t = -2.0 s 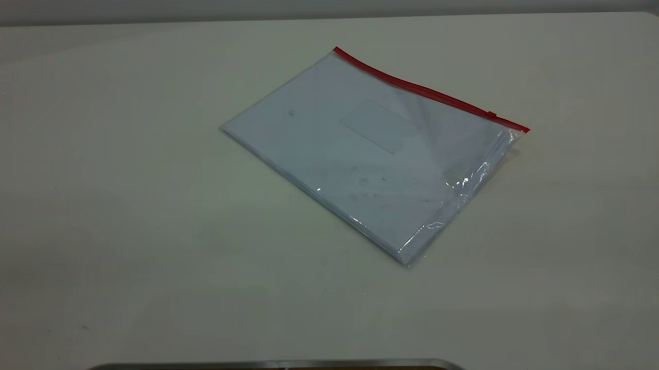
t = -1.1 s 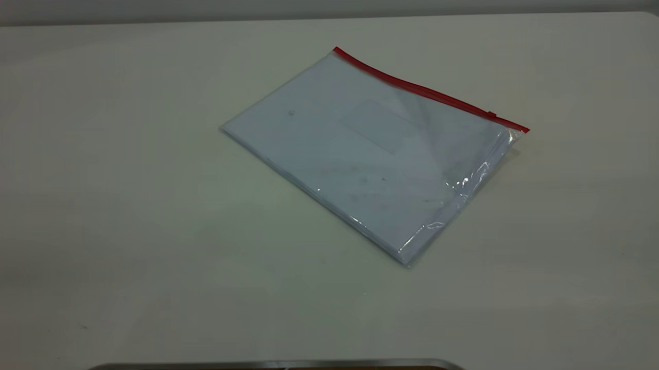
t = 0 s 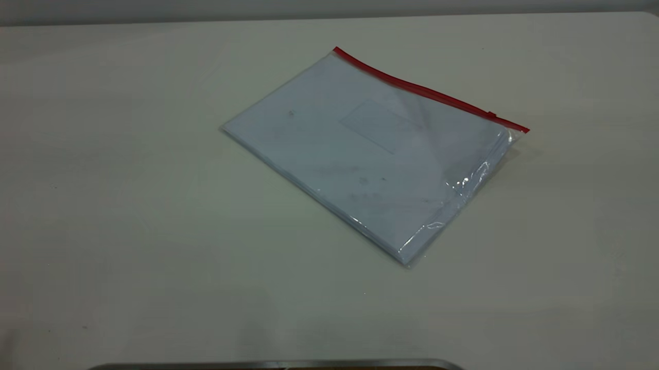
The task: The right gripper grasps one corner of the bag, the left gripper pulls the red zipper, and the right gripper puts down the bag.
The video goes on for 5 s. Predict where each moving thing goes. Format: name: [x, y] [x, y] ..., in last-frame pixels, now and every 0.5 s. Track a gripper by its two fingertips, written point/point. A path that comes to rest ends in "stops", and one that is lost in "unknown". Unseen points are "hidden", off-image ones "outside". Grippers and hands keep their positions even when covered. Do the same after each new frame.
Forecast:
clear plastic bag with red zipper: [375, 149] [375, 149] [375, 149] [375, 149] [375, 149] [375, 149] [373, 148] [349, 154] [300, 168] [257, 175] [241, 178]
robot's left gripper: outside outside outside outside outside outside outside outside [230, 14]/[250, 33] [292, 25]/[305, 51] [297, 58]/[311, 82]
robot's right gripper: outside outside [561, 85]/[604, 94] [510, 121]/[539, 136] [499, 140]/[523, 154] [484, 136]/[503, 150] [486, 139]/[495, 146] [463, 128]/[463, 128] [400, 109]/[400, 109] [347, 109]/[347, 108] [334, 102]/[334, 101]

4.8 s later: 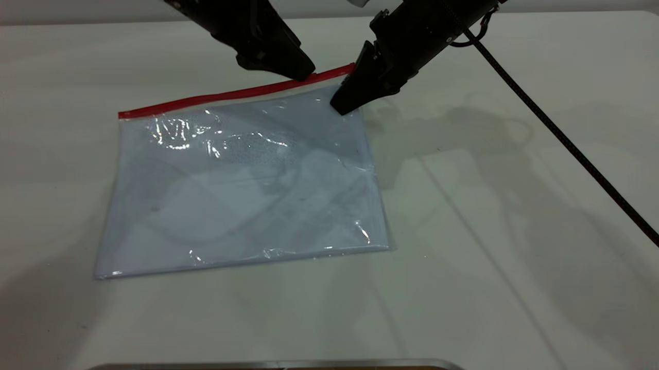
clear plastic bag with red zipper: [243, 178] [239, 178] [256, 173] [273, 169] [312, 165] [381, 160] [399, 163] [394, 172] stops
robot's left gripper: [296, 50]/[309, 75] [305, 60]/[320, 81] [312, 71]/[317, 78] [314, 72]/[315, 74] [296, 83]/[297, 86] [268, 109]/[270, 111] [258, 116]/[260, 118] [242, 71]/[269, 87] outside outside outside
robot's right gripper: [337, 104]/[337, 103] [334, 102]/[334, 101] [333, 103]/[333, 101] [346, 95]/[347, 94] [419, 70]/[419, 70] [470, 63]/[471, 63] [481, 59]/[487, 56] [500, 9]/[521, 2] outside outside outside

